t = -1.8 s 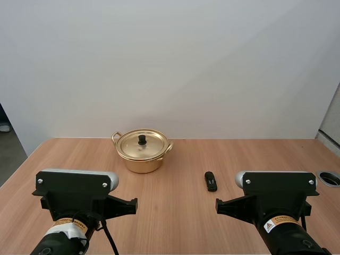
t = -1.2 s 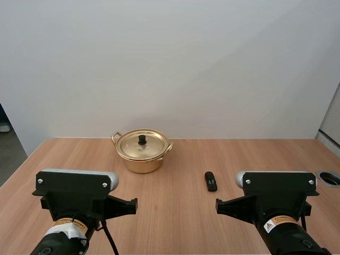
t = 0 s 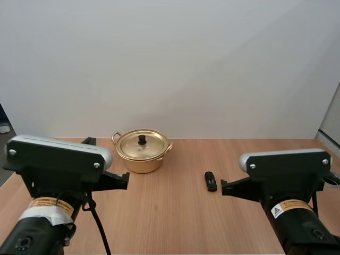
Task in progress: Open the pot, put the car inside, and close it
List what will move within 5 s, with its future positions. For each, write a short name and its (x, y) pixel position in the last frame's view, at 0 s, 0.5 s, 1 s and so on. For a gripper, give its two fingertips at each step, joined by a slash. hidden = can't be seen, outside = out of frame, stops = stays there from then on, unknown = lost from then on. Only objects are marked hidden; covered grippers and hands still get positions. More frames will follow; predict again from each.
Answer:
gold pot lid with black knob: (142, 145) (142, 145) (142, 145) (142, 145) (142, 145) (142, 130) (142, 107) (143, 83) (139, 47) (139, 41) (139, 41)
robot's left gripper: (89, 141)/(89, 141) (83, 98)/(83, 98) (109, 65)/(123, 72) (123, 94)/(143, 100) (134, 134)/(149, 137) (133, 134)/(148, 138) (139, 138)/(145, 140) (142, 91)/(150, 93) (132, 33)/(142, 35) stops
robot's right gripper: (258, 158)/(258, 158) (271, 131)/(271, 131) (238, 150)/(238, 150) (240, 149)/(240, 149) (243, 149)/(243, 149) (246, 150)/(246, 150) (248, 149)/(248, 149) (224, 156)/(231, 154) (219, 162)/(234, 160) (204, 184)/(219, 182) (201, 180)/(216, 176)

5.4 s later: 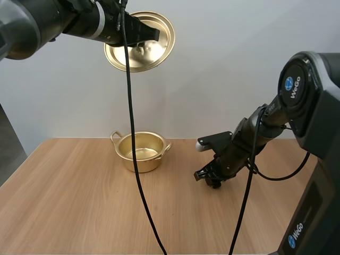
gold pot lid with black knob: (139, 41) (127, 34) (120, 39) (128, 75) (136, 115) (139, 138) (140, 141) stops
black toy car: (213, 180) (168, 132) (146, 145) (137, 152) (137, 152) (137, 152) hidden hidden hidden hidden hidden
robot's left gripper: (132, 33)/(143, 35) (119, 26)/(130, 26) (110, 32)/(121, 32) (118, 59)/(128, 60) (137, 122)/(145, 124) (139, 131)/(146, 133) (139, 136)/(146, 138) (136, 133)/(151, 138) (130, 88)/(152, 91) (95, 118)/(124, 116) (95, 154)/(127, 158)
robot's right gripper: (208, 183)/(218, 180) (164, 136)/(173, 132) (146, 141)/(155, 136) (168, 117)/(168, 117) (217, 92)/(217, 92) (224, 83)/(224, 83) (223, 84)/(223, 84) (222, 84)/(222, 84) (220, 85)/(220, 85) (203, 97)/(203, 97) (210, 137)/(210, 137)

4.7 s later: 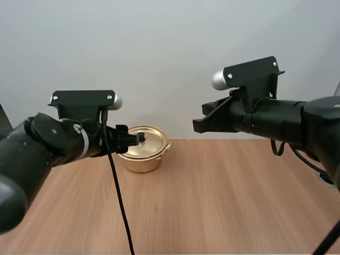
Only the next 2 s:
robot's left gripper: (96, 137)/(126, 138) (88, 171)/(121, 174) (77, 175)/(111, 177) (89, 180)/(103, 180) (96, 180)/(96, 180)
robot's right gripper: (206, 109)/(206, 109) (225, 153)/(225, 153) (250, 183)/(250, 183) (248, 179)/(248, 179) (240, 188)/(240, 188)

